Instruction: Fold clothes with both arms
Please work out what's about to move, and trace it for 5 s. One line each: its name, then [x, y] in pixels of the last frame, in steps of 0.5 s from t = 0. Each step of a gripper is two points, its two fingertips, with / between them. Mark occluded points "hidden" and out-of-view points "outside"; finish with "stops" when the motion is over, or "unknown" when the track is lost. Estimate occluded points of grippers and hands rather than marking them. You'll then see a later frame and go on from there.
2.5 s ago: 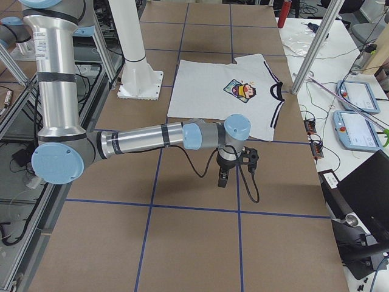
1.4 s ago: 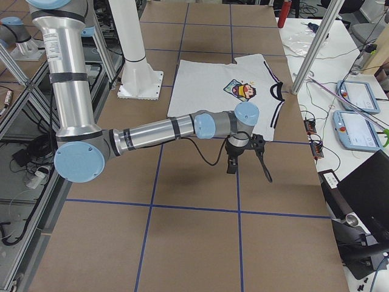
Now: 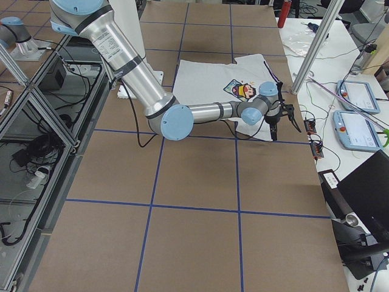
robot's left gripper: outside outside outside outside outside outside outside outside outside outside [236, 4]/[234, 9]
robot's right gripper: [274, 128]/[275, 140] [272, 134]/[272, 143] [270, 136]/[270, 145] [270, 138]/[270, 144] [271, 139]/[271, 139] [270, 124]/[270, 124] [262, 108]/[262, 108] [269, 110]/[269, 110] [274, 110]/[274, 110] [274, 106]/[274, 110] [275, 91]/[274, 103]

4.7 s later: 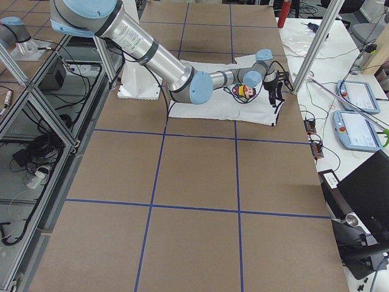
robot's left gripper: outside [240, 11]/[238, 16] [245, 32]/[244, 36] [253, 43]/[253, 47] [257, 51]/[257, 55] [258, 54]/[258, 57] [259, 55]/[259, 56] [262, 56]/[262, 56] [261, 66]/[261, 66] [263, 70]/[263, 70] [264, 73]/[264, 73]
robot's right gripper: [275, 100]/[274, 107] [273, 92]/[272, 105] [259, 100]/[256, 116] [245, 107]/[242, 124] [244, 111]/[242, 128] [243, 114]/[241, 131] [243, 114]/[241, 131] [243, 117]/[241, 133] [244, 117]/[241, 134] stops

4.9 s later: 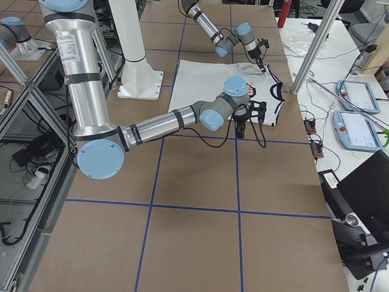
robot's left gripper: [264, 73]/[264, 73] [264, 72]/[264, 75] [249, 65]/[249, 67] [225, 51]/[225, 52] [210, 48]/[212, 48] [205, 50]/[207, 50] [204, 50]/[206, 50] [204, 48]/[206, 48] [204, 48]/[206, 48] [203, 47]/[206, 47] [198, 45]/[202, 45]
robot's right gripper: [245, 120]/[242, 136] [246, 113]/[243, 129] [234, 97]/[227, 110] [201, 91]/[193, 102] [178, 97]/[168, 107] [172, 107]/[163, 114] [171, 110]/[163, 117] [172, 112]/[165, 117] [173, 113]/[167, 117] [171, 114]/[170, 115] [171, 111]/[171, 111]

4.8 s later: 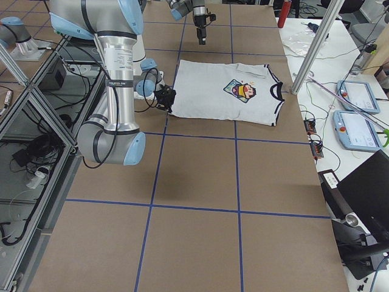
robot's left gripper: [201, 46]/[204, 46] [192, 46]/[196, 49] [182, 52]/[186, 56] [180, 57]/[184, 61] [179, 59]/[182, 63] [177, 60]/[180, 64] [177, 61]/[179, 64] [178, 62]/[179, 64] [178, 60]/[178, 60] [168, 54]/[168, 54] [164, 50]/[164, 50]
robot's right gripper: [171, 113]/[170, 113] [171, 111]/[171, 111] [171, 112]/[170, 112] [170, 112]/[170, 112] [170, 112]/[170, 112] [170, 112]/[170, 112] [170, 112]/[170, 112] [171, 112]/[170, 112] [171, 111]/[170, 112] [168, 108]/[167, 108] [166, 102]/[165, 102]

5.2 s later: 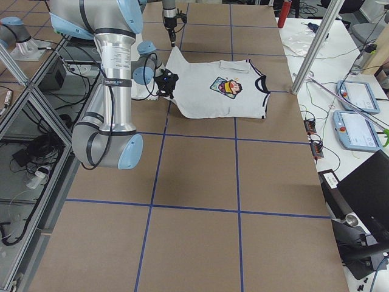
white cartoon-print T-shirt: [218, 88] [226, 89] [230, 89] [234, 88] [238, 88] stops
robot's left gripper: [172, 48]/[172, 48] [198, 49]/[198, 49] [222, 53]/[222, 53] [235, 52]/[235, 52] [244, 54]/[244, 54] [247, 53]/[247, 54] [248, 53]/[248, 54] [251, 50]/[251, 51] [249, 47]/[249, 48] [246, 42]/[246, 43] [247, 40]/[248, 41]
robot's right gripper: [172, 99]/[172, 99] [202, 99]/[201, 99] [233, 102]/[233, 102] [254, 104]/[254, 105] [262, 108]/[262, 108] [263, 112]/[263, 113] [265, 110]/[263, 113] [265, 101]/[262, 107] [250, 102]/[244, 111] [231, 108]/[224, 116] [222, 113]/[213, 120]

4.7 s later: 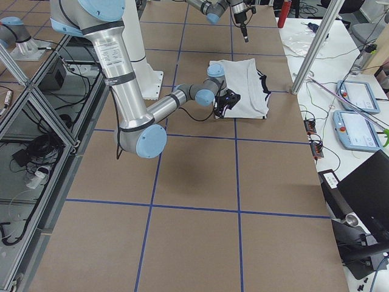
white cartoon-print T-shirt: [239, 89] [239, 89] [239, 89] [239, 89] [221, 93] [202, 97] [187, 100] stops
robot's left gripper: [247, 41]/[247, 42] [247, 40]/[248, 41] [247, 39]/[248, 41] [247, 39]/[248, 41] [244, 37]/[244, 38] [229, 36]/[230, 36] [213, 40]/[215, 40] [203, 54]/[206, 55] [197, 63]/[200, 65] [196, 65]/[199, 68] [196, 67]/[199, 69]
robot's right gripper: [226, 112]/[218, 120] [221, 113]/[213, 120] [219, 114]/[214, 118] [216, 114]/[216, 114] [196, 103]/[196, 104] [153, 94]/[152, 94] [143, 93]/[139, 97] [187, 94]/[176, 103] [214, 101]/[203, 111] [216, 104]/[205, 114] [216, 105]/[205, 114]

